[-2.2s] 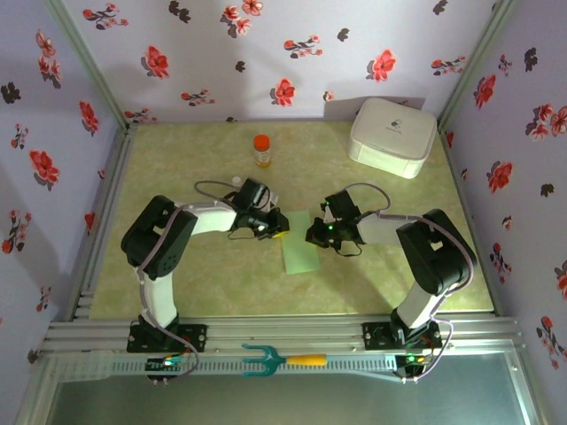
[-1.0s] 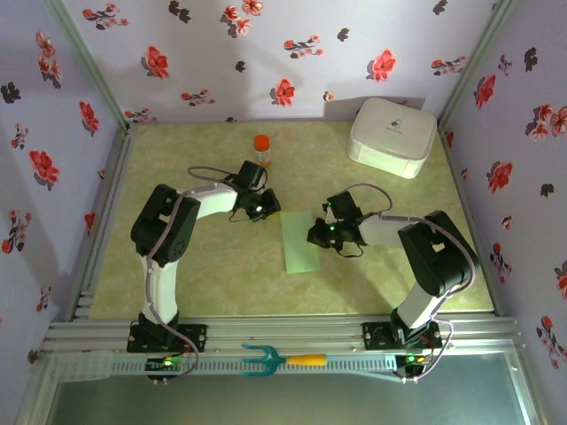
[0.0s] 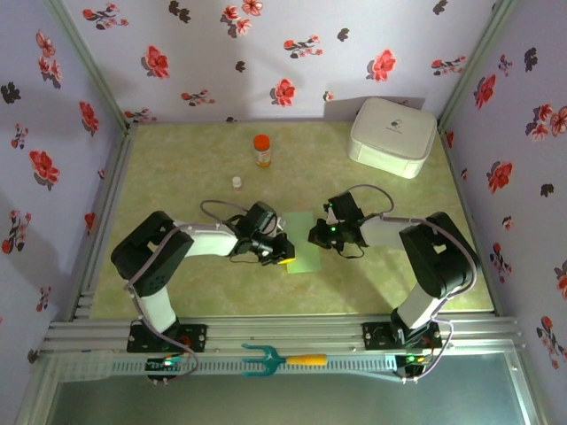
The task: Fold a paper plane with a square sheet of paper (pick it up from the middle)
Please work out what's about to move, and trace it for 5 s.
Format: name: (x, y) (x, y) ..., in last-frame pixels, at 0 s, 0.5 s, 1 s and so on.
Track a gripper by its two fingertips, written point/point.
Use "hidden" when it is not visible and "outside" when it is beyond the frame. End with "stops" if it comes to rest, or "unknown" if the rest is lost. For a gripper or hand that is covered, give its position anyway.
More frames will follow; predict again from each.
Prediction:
robot's left gripper: (294, 259)/(296, 258) (290, 266)/(292, 265) (289, 221)/(292, 220) (297, 219)/(300, 218) (296, 221)/(298, 220) (296, 221)/(298, 220) (296, 221)/(298, 220) (296, 221)/(298, 220) (296, 221)/(298, 220) (296, 221)/(300, 219) (293, 216)/(300, 212)
robot's right gripper: (311, 240)/(311, 241) (311, 240)/(311, 240) (318, 233)/(325, 236) (325, 251)/(333, 256) (320, 257)/(331, 264) (318, 260)/(327, 267) (316, 262)/(324, 269) (314, 258)/(322, 265) (313, 245)/(319, 252) (311, 240)/(316, 244) (312, 241)/(313, 242)

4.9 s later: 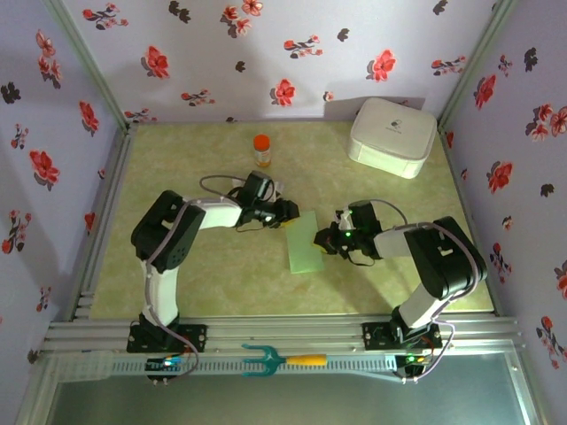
robot's left gripper: (294, 220)/(300, 216) (278, 209)/(287, 207) (303, 236)/(311, 243) (310, 251)/(319, 265) (309, 246)/(317, 258) (311, 253)/(312, 254) (309, 246)/(310, 246) (316, 245)/(316, 245) (315, 243)/(316, 244) (315, 243)/(316, 243) (306, 241)/(306, 241)
robot's right gripper: (312, 242)/(313, 243) (310, 234)/(312, 236) (310, 235)/(311, 237) (310, 236)/(311, 237) (311, 235)/(312, 237) (310, 234)/(312, 236) (329, 222)/(335, 230) (334, 239)/(335, 241) (321, 250)/(322, 250) (323, 254)/(323, 255) (325, 254)/(325, 254)

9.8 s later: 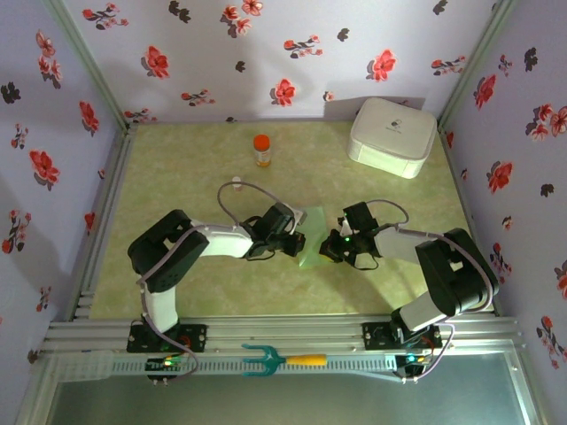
robot's right gripper: (321, 254)/(321, 254) (322, 252)/(323, 252) (314, 239)/(314, 239) (310, 241)/(311, 241) (316, 242)/(316, 242) (321, 239)/(322, 239) (324, 234)/(324, 234) (328, 236)/(328, 236) (331, 227)/(331, 227) (316, 239)/(316, 239) (317, 244)/(317, 245)

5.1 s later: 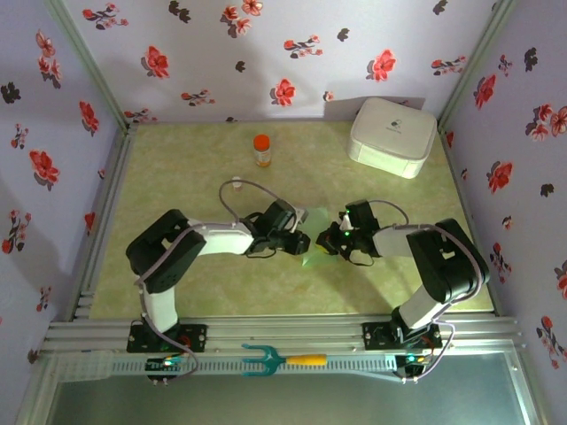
robot's left gripper: (302, 242)/(308, 244) (307, 240)/(309, 241) (317, 249)/(320, 249) (315, 254)/(317, 254) (312, 256)/(314, 256) (311, 255)/(313, 255) (317, 255)/(318, 255) (316, 258)/(316, 258) (312, 261)/(313, 261) (302, 268)/(303, 268) (311, 248)/(311, 248)

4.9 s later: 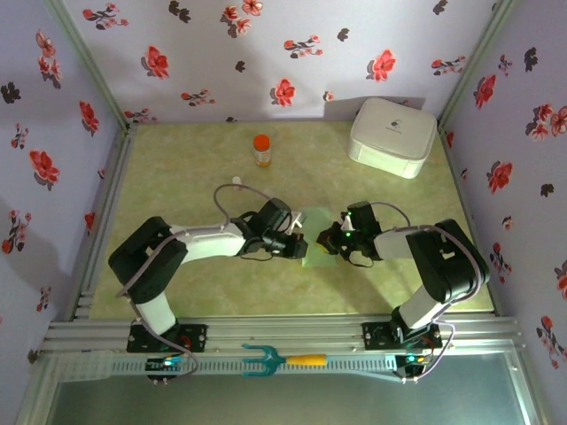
robot's right gripper: (317, 243)/(317, 243) (317, 242)/(317, 243) (319, 243)/(319, 243) (321, 242)/(321, 242) (322, 239)/(323, 239) (321, 241)/(321, 241) (326, 234)/(327, 234) (314, 241)/(315, 241) (326, 231)/(326, 231) (310, 241)/(311, 241) (321, 234)/(321, 235)

